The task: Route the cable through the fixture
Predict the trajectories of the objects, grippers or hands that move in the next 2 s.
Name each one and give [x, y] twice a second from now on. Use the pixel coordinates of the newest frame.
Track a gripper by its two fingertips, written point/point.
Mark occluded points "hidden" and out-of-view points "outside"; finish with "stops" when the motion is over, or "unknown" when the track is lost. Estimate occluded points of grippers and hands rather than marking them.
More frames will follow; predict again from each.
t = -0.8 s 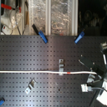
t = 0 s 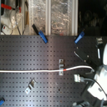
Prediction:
white cable with red mark: [47, 71] [46, 69] [43, 68] [42, 69] [42, 69]
robot's right gripper: [91, 70]/[92, 69] [88, 67]/[88, 66] [83, 64]/[84, 63] [80, 61]/[80, 60] [77, 63]/[78, 62]

